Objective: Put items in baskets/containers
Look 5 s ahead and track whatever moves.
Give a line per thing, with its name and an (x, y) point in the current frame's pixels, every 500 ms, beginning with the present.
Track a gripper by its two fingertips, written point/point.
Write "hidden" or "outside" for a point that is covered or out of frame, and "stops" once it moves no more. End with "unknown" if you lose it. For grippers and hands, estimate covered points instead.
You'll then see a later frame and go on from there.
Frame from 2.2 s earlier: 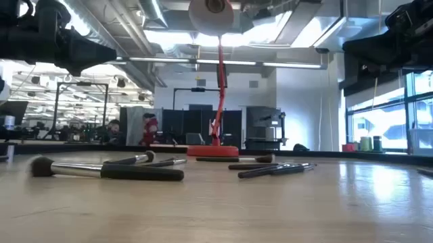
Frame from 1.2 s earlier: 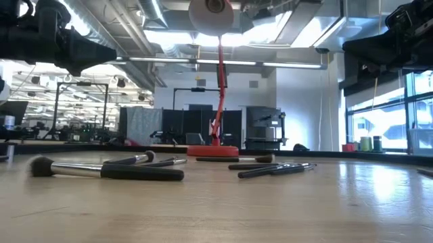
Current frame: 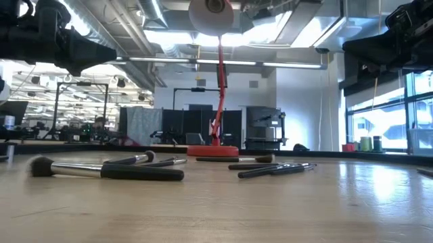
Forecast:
thin black makeup brush: (3, 159) (3, 159) (3, 159) (3, 159) (3, 159) (3, 159) (3, 159) (3, 159) (4, 150) (32, 132) hidden
robot's left gripper: (116, 56)/(116, 54) (116, 56)/(116, 54) (117, 53)/(117, 51) (129, 86)/(130, 84) (119, 127)/(120, 125) (54, 128)/(39, 123) outside outside outside (61, 136)/(58, 137) (95, 47)/(94, 45)
robot's right gripper: (344, 50)/(343, 51) (344, 46)/(343, 47) (339, 36)/(338, 37) (322, 64)/(323, 67) (323, 103)/(326, 106) (321, 119)/(325, 121) (320, 115)/(323, 118) (318, 112)/(322, 114) (318, 112)/(321, 114) (316, 109)/(319, 112) (314, 105)/(317, 108)

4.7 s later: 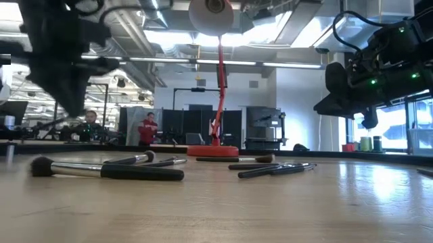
robot's left gripper: (83, 115)/(80, 115) (36, 2)/outside outside outside outside outside outside outside outside outside outside
robot's right gripper: (315, 108)/(318, 111) (314, 99)/(318, 101) (308, 94)/(311, 97) (306, 95)/(308, 101) (310, 86)/(311, 92) (310, 87)/(311, 93) (311, 92)/(312, 98) stops

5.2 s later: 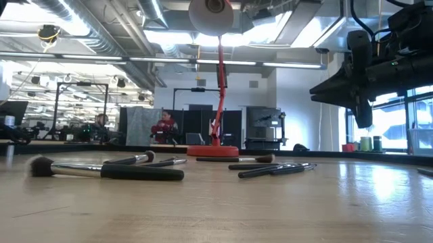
round-headed makeup brush: (131, 160) (131, 160) (131, 160) (131, 160) (131, 160) (131, 160) (131, 160) (131, 160) (131, 160) (101, 49) hidden
robot's left gripper: outside outside outside outside outside outside (144, 67)/(154, 63) (142, 146)/(156, 150) (145, 159)/(151, 161) (127, 65)/(127, 65) outside
robot's right gripper: (310, 93)/(312, 98) (309, 95)/(311, 100) (307, 97)/(309, 101) (307, 96)/(309, 101) (302, 83)/(304, 88) (300, 86)/(301, 91) (301, 86)/(304, 91) (302, 87)/(304, 92) (299, 85)/(300, 90) (298, 84)/(300, 88) (297, 81)/(298, 86)

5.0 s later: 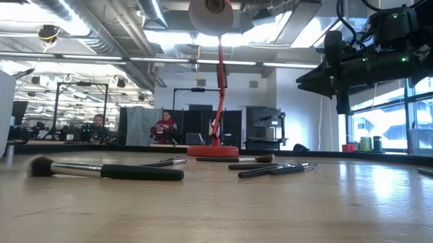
round-headed makeup brush: hidden (20, 35) (13, 59) (7, 70) (7, 70) hidden hidden hidden (5, 71) stops
large flat-top makeup brush: (106, 171) (106, 171) (106, 171) (106, 171) (106, 171) (106, 171) (104, 171) (129, 114) (152, 40) (145, 3) hidden
robot's left gripper: outside (66, 15)/(66, 15) (46, 37)/(46, 35) (102, 27)/(96, 17) (95, 125)/(75, 124) (77, 151)/(59, 153) (55, 167)/(37, 172) (91, 145)/(89, 146) (142, 35)/(140, 35) outside outside
robot's right gripper: (297, 81)/(298, 86) (297, 81)/(298, 86) (297, 81)/(298, 86) (297, 79)/(298, 83) (297, 79)/(298, 83) (297, 76)/(298, 80) (297, 74)/(298, 79) (297, 73)/(298, 77) (297, 74)/(298, 78) (297, 76)/(299, 80) (292, 25)/(290, 32)

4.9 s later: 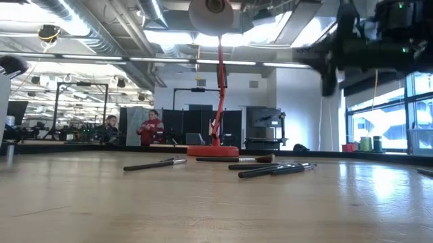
large flat-top makeup brush: hidden (157, 1) (198, 15) (215, 22) (208, 32) (212, 22) (218, 8) (229, 17) (243, 39) (258, 61) (265, 62)
robot's left gripper: outside (163, 1)/(161, 2) (202, 17)/(200, 18) (204, 12)/(203, 14) (198, 19)/(191, 27) outside outside outside (179, 52)/(189, 51) (191, 110)/(200, 112) (226, 66)/(234, 50)
robot's right gripper: (293, 46)/(292, 52) (277, 21)/(274, 31) (245, 15)/(238, 38) (213, 26)/(207, 53) (206, 45)/(205, 51) (205, 43)/(206, 46) (207, 6)/(207, 10) (207, 0)/(207, 4) (227, 43)/(228, 46) (258, 89)/(259, 91) (262, 86)/(262, 88)

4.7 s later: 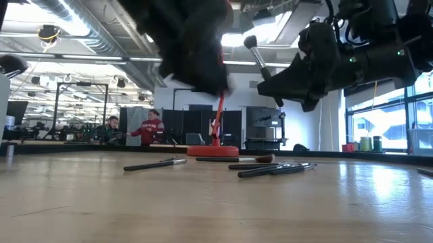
large flat-top makeup brush: (264, 70) (265, 57) (265, 52) (264, 54) (263, 55) (242, 57) hidden hidden hidden hidden (5, 41)
robot's left gripper: (221, 94)/(233, 90) (222, 37)/(226, 18) (248, 19)/outside (248, 18)/(255, 5) (253, 20)/(253, 19) (220, 9)/(221, 9) outside outside outside outside (78, 11)/outside
robot's right gripper: (259, 88)/(259, 90) (262, 80)/(262, 82) (256, 64)/(256, 67) (257, 66)/(256, 68) (259, 63)/(257, 69) (259, 77)/(258, 87) (259, 87)/(259, 92) (258, 81)/(260, 87) (263, 94)/(263, 94) (262, 94)/(263, 95) (260, 87)/(260, 87)

